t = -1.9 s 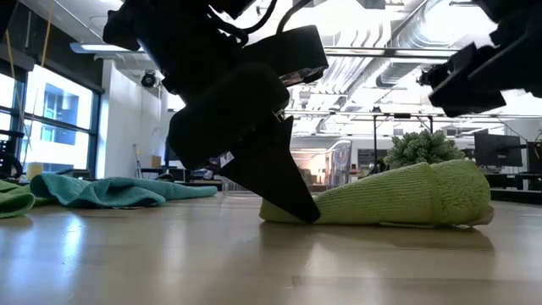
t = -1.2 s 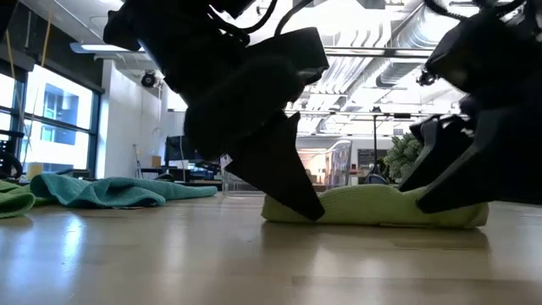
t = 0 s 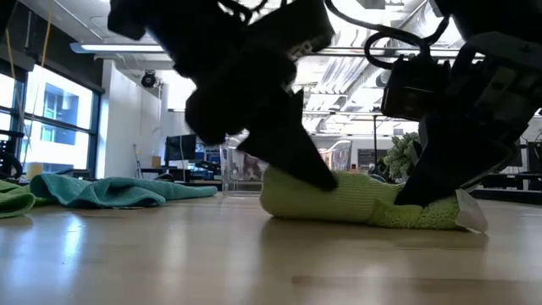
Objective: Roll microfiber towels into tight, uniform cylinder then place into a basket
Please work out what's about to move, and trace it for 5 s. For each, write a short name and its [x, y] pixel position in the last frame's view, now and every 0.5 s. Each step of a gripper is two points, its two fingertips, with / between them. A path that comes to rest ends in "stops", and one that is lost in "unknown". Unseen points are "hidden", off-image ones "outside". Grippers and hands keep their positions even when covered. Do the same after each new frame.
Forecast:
yellow-green microfiber towel: [364, 200] [366, 203] [371, 201] [376, 201] [380, 201] [397, 198] [325, 136] [295, 117] [285, 144] [279, 165] [277, 173]
left gripper: [333, 188]/[318, 184] [348, 213]/[330, 205] [353, 213]/[339, 205] [357, 212]/[346, 206] [349, 200]/[337, 194] [297, 144]/[288, 142] [277, 63]/[280, 44] [256, 49]/[257, 25] [238, 62]/[239, 41] [216, 67]/[218, 46] [218, 56]/[221, 37]
right gripper: [396, 203]/[401, 196] [397, 204]/[402, 197] [387, 191]/[379, 187] [373, 195]/[358, 183] [372, 216]/[370, 203] [389, 214]/[389, 199] [316, 136]/[322, 129] [289, 114]/[295, 111] [281, 144]/[287, 141] [277, 164]/[283, 161] [276, 166]/[283, 161]

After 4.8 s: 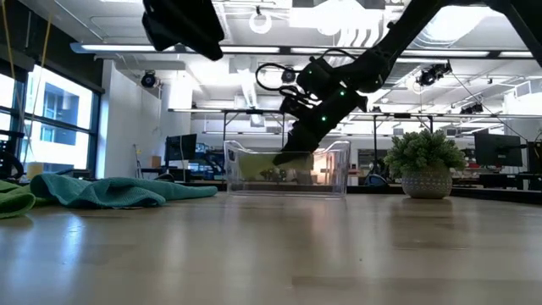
yellow-green microfiber towel: [276, 166] [279, 184] [280, 184] [280, 184] [280, 184] [280, 184] [280, 184] [280, 184] [280, 184] hidden [280, 184]
teal microfiber towel: [117, 191] [117, 191] [117, 191] [116, 191] [148, 196] [213, 203] [242, 206] [243, 206] [246, 207] [270, 157] [280, 117]
left gripper: [218, 58]/[220, 38] [218, 53]/[221, 35] [180, 108]/[186, 96] [141, 162]/[151, 158] [158, 186]/[170, 185] [222, 182]/[232, 178] [211, 176]/[226, 173] [144, 172]/[171, 172] [144, 166]/[166, 164] [189, 131]/[200, 127] [221, 103]/[225, 99]
right gripper: [274, 162]/[280, 159] [280, 171]/[286, 164] [304, 120]/[316, 113] [327, 68]/[345, 61] [382, 47]/[375, 35] [422, 77]/[396, 52] [404, 131]/[383, 102] [364, 187]/[351, 163] [342, 222]/[342, 212] [328, 83]/[331, 74] outside

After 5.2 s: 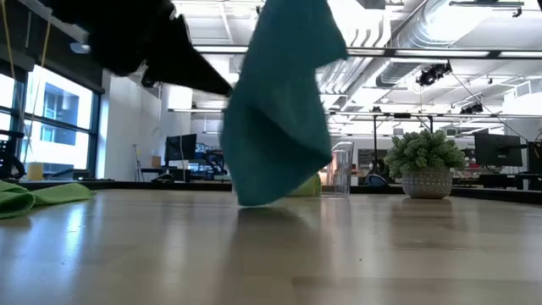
teal microfiber towel: [281, 103] [326, 125] [321, 133] [315, 140] [308, 144] [297, 142] [295, 142] [296, 142] [295, 119] [319, 88] [328, 93]
left gripper: [230, 94]/[233, 90] [263, 18]/[268, 11] [269, 32]/[275, 25] [274, 47]/[283, 38] [272, 73]/[282, 65] [259, 117]/[266, 110] [247, 149]/[252, 143] [244, 157]/[248, 153] [237, 95]/[240, 90] outside outside
right gripper: outside outside outside outside [289, 43]/[293, 38] [288, 44]/[292, 39] [288, 43]/[292, 38] [289, 43]/[294, 38] [326, 18]/[331, 15] outside outside

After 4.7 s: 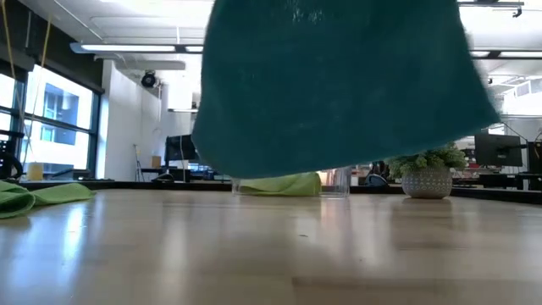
teal microfiber towel: [337, 78] [323, 103] [314, 118] [306, 109] [302, 131] [298, 158] [293, 170] [293, 180] [283, 183] [279, 186] [277, 189]
left gripper: outside [207, 20]/[212, 17] [217, 34]/[222, 30] [224, 36]/[228, 32] [200, 74]/[205, 70] [180, 117]/[186, 113] [181, 138]/[188, 134] [202, 149]/[207, 145] [189, 159]/[195, 155] [189, 165]/[194, 161] [196, 168]/[201, 164]
right gripper: outside [452, 6]/[450, 2] [439, 40]/[438, 35] [415, 45]/[415, 39] [436, 88]/[435, 82] [446, 129]/[444, 122] [426, 137]/[423, 130] [404, 155]/[400, 150] [403, 174]/[399, 169] [403, 178]/[400, 174] [405, 173]/[401, 170]

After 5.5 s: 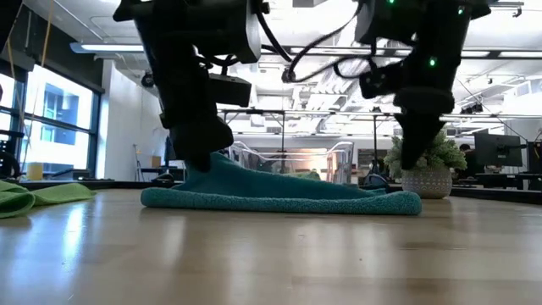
teal microfiber towel: [276, 191] [276, 193] [281, 196] [287, 200] [291, 202] [297, 205] [293, 208] stops
left gripper: [203, 171]/[208, 168] [205, 173]/[210, 169] [191, 182]/[197, 179] [174, 193]/[182, 190] [180, 193]/[187, 190] [196, 190]/[202, 187] [207, 190]/[213, 187] [219, 181]/[225, 177] [201, 192]/[208, 189] [198, 198]/[206, 196] [208, 187]/[215, 184]
right gripper: [407, 169]/[402, 165] [389, 190]/[384, 186] [381, 189]/[376, 185] [375, 183]/[370, 180] [384, 190]/[377, 187] [406, 203]/[396, 198] [409, 166]/[400, 161] [398, 155]/[388, 150] [394, 185]/[379, 178] [383, 206]/[368, 198] [386, 173]/[369, 170]

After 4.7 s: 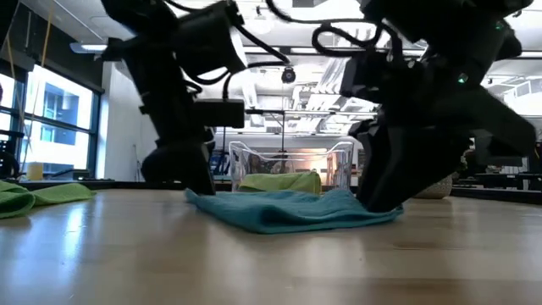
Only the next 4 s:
left gripper: [206, 196]/[213, 194] [210, 181]/[216, 178] [176, 169]/[199, 167] [192, 214]/[219, 192] [207, 226]/[228, 202] [215, 223]/[225, 206] [227, 211]/[234, 205] [228, 209]/[234, 203] [224, 207]/[231, 201]
right gripper: [375, 212]/[361, 203] [393, 147]/[374, 147] [424, 143]/[403, 145] [452, 133]/[427, 131] [453, 152]/[430, 147] [421, 161]/[399, 156] [400, 175]/[372, 167] [383, 215]/[358, 200] [375, 214]/[366, 203]

